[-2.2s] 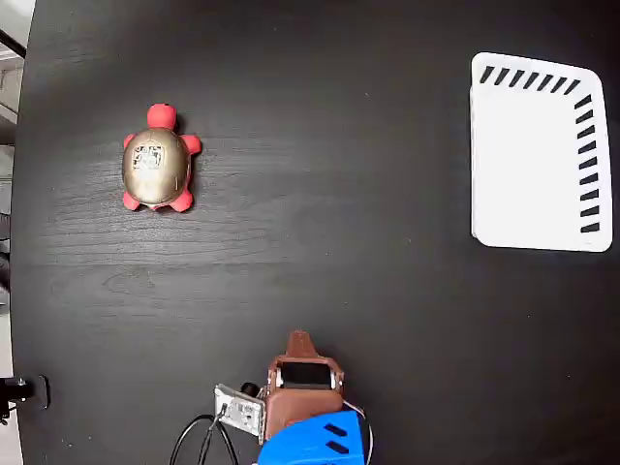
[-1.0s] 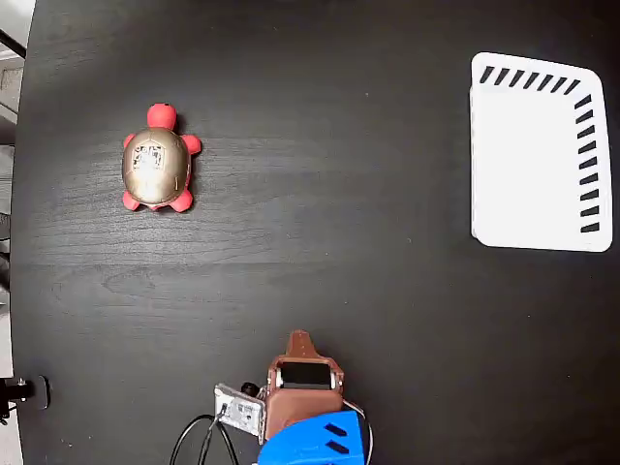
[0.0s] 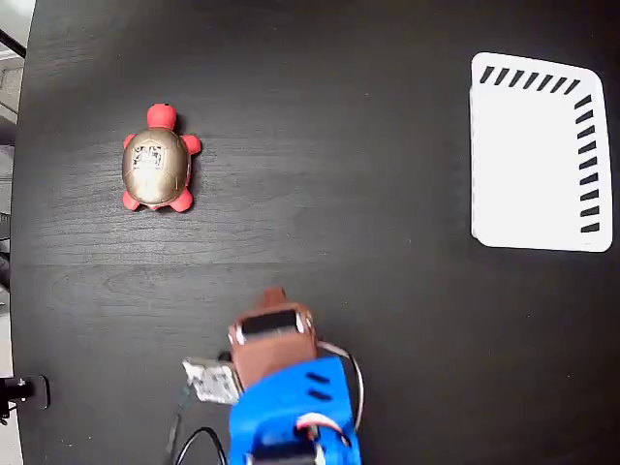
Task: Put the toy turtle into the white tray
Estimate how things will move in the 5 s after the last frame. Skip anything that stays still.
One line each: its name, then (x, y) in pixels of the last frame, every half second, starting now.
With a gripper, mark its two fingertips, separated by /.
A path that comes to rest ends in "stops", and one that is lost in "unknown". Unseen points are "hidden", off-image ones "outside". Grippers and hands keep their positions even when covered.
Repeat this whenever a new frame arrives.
red toy turtle with gold shell: (158, 163) (158, 163) (158, 163) (158, 163) (158, 163) (158, 163) (158, 163) (158, 163) (157, 162) (174, 162) (226, 161)
brown robot gripper: (274, 290)/(275, 295) (228, 224)/(233, 233) (186, 168)/(197, 179) (167, 168)/(199, 181) (148, 168)/(201, 183) (132, 167)/(203, 185) (129, 166)/(205, 186) (127, 165)/(205, 185) (125, 163)/(200, 183) (144, 156)/(207, 185) (203, 143)/(249, 193)

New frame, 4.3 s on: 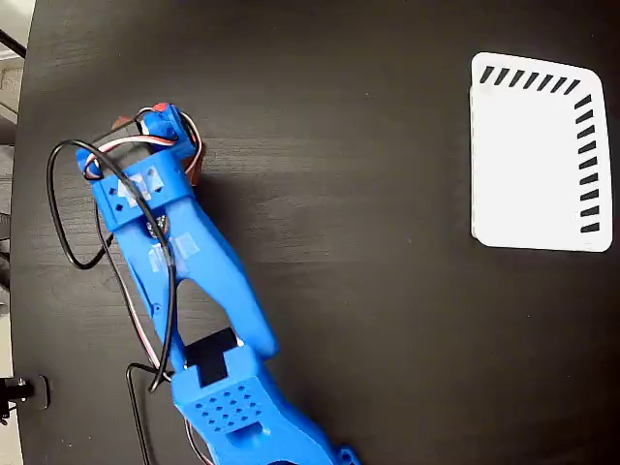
red toy turtle with gold shell: (156, 162) (209, 161) (262, 161) (365, 147) (501, 124) (551, 120) (544, 146) (541, 149) (536, 147) (530, 145) (527, 143)
brown robot gripper: (124, 161)/(193, 182) (183, 147)/(235, 190) (243, 134)/(277, 198) (359, 117)/(365, 187) (512, 96)/(483, 163) (568, 95)/(527, 157) (560, 126)/(523, 176) (559, 129)/(521, 181) (562, 127)/(520, 183) (564, 125)/(520, 185) (498, 146)/(462, 197)

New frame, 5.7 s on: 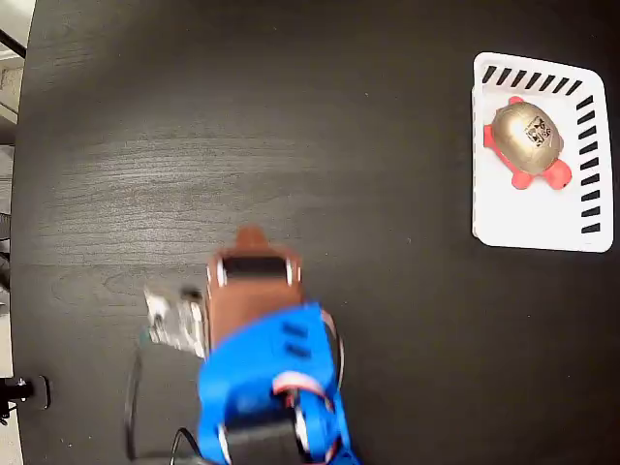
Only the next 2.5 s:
brown robot gripper: (249, 229)/(251, 238) (279, 278)/(280, 286) (310, 327)/(310, 333) (308, 331)/(308, 336) stops

